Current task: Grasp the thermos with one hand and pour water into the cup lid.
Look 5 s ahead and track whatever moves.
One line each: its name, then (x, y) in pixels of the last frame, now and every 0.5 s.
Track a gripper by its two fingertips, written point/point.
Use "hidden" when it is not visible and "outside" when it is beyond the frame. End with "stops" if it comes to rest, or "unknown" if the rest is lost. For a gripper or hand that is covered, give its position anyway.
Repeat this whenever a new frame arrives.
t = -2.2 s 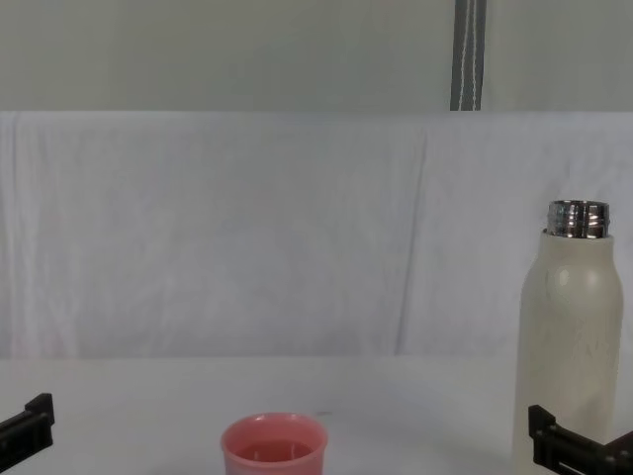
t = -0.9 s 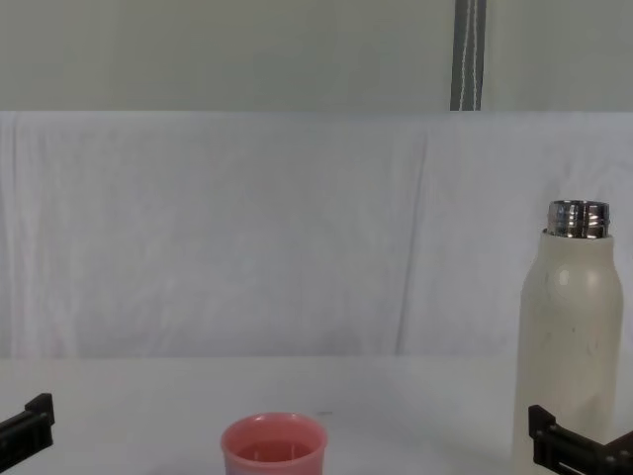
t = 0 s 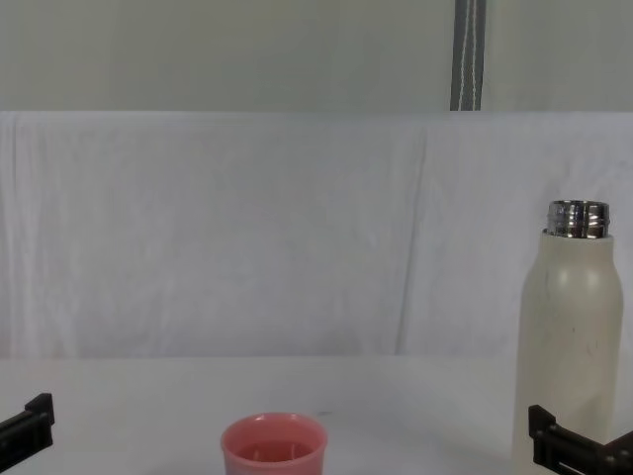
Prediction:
robot's right gripper: (531, 406)/outside (531, 406)/outside (531, 406)/outside (531, 406)/outside (531, 406)/outside (531, 406)/outside (529, 404)/(629, 391) (548, 404)/outside (557, 399)/outside (547, 401)/(631, 404) (536, 407)/(618, 408)

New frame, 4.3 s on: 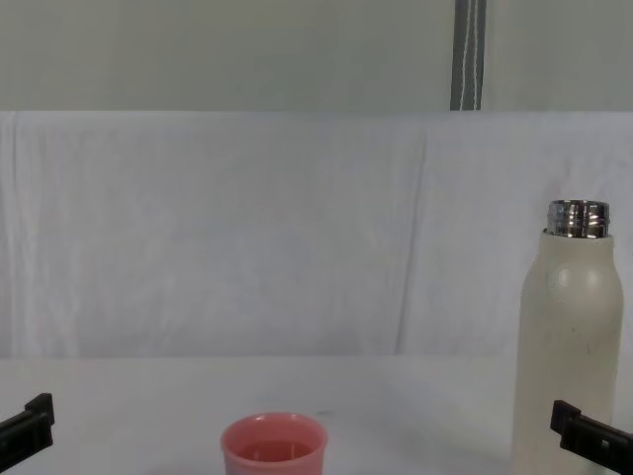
cream thermos bottle: (568, 356) (568, 356) (568, 356) (567, 356) (566, 356) (565, 355) (565, 355) (565, 355) (565, 352) (560, 342) (556, 332)
robot's right gripper: (553, 401)/outside (540, 403)/(624, 405) (531, 409)/(613, 409) (525, 407)/(605, 407) (517, 401)/(596, 400) (514, 395)/(593, 394) (511, 389)/(589, 387) (510, 388)/(588, 386) (512, 388)/(587, 386) (512, 388)/(587, 386) (508, 372)/(583, 359)

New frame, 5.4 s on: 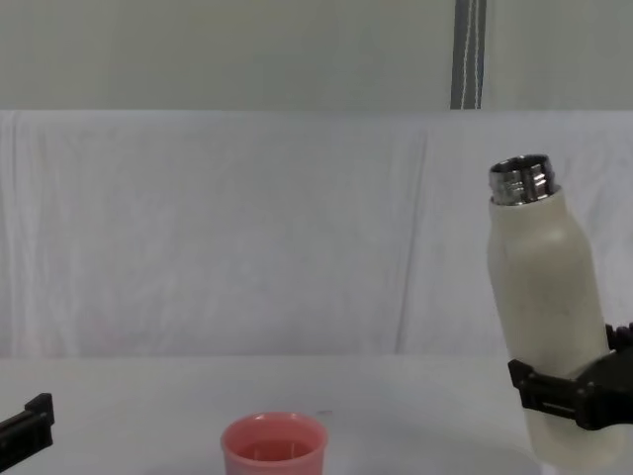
cream thermos bottle: (550, 319) (533, 320) (523, 333) (519, 347) (518, 352) (511, 352) (497, 354) (482, 355) (461, 356) (454, 356) (453, 353)
robot's right gripper: (510, 361)/(584, 328) (504, 373)/(568, 310) (502, 387)/(560, 315) (505, 406)/(557, 327) (515, 405)/(562, 320) (520, 405)/(560, 316) (509, 405)/(539, 313) (502, 404)/(525, 312) (482, 403)/(502, 311) (473, 399)/(488, 306) (475, 395)/(488, 302)

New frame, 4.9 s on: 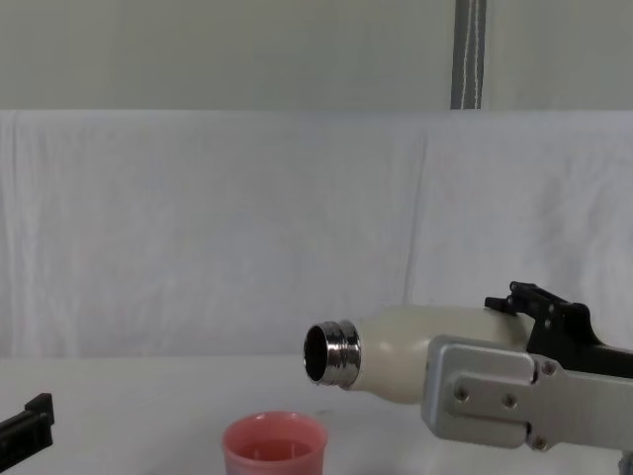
cream thermos bottle: (453, 354) (451, 348) (448, 346) (448, 342) (448, 337) (449, 332) stops
robot's right gripper: (474, 395)/(488, 303) (473, 388)/(485, 296) (471, 385)/(482, 292) (471, 382)/(479, 289) (471, 372)/(479, 280) (470, 365)/(478, 272) stops

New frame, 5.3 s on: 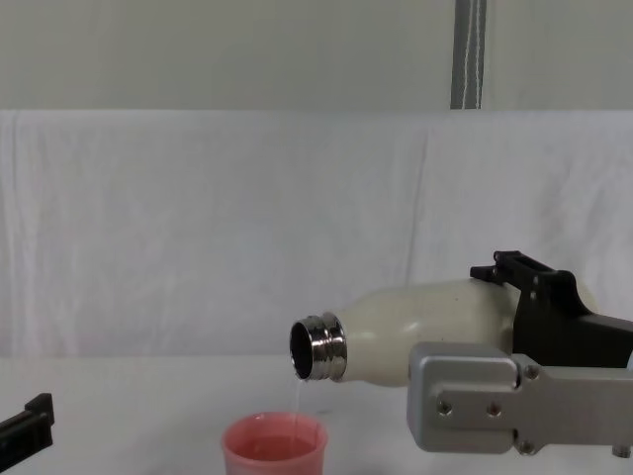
cream thermos bottle: (446, 332) (444, 332) (443, 331) (443, 330) (443, 331) (443, 332) (443, 334) (442, 334) (439, 332) (443, 309) (449, 277)
robot's right gripper: (467, 365)/(474, 272) (464, 365)/(470, 272) (464, 363)/(470, 270) (465, 362)/(471, 270) (465, 364)/(471, 271) (464, 364)/(470, 272) (464, 365)/(470, 273) (463, 366)/(468, 273) (459, 366)/(466, 273) (451, 352)/(471, 259) (447, 336)/(488, 249)

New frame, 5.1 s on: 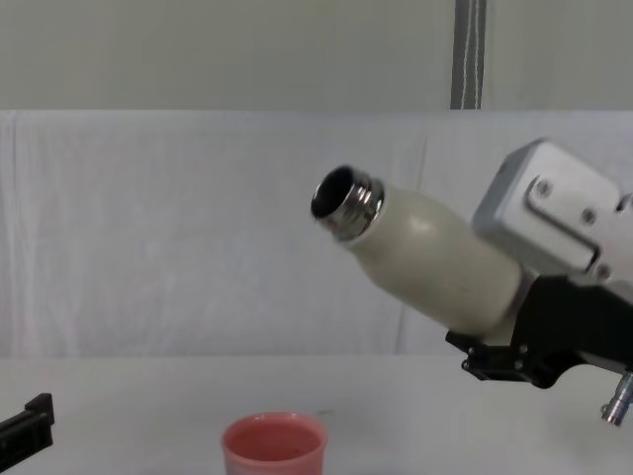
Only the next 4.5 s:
cream thermos bottle: (451, 269) (493, 236) (523, 241) (547, 271) (570, 301) (587, 332) (591, 349) (585, 352) (579, 353) (574, 354)
robot's right gripper: (447, 331)/(494, 247) (458, 290)/(528, 235) (480, 279)/(554, 246) (490, 292)/(562, 273) (519, 336)/(591, 320) (534, 366)/(607, 352) (541, 385)/(614, 378) (533, 376)/(606, 371) (525, 386)/(598, 379) (520, 390)/(592, 382)

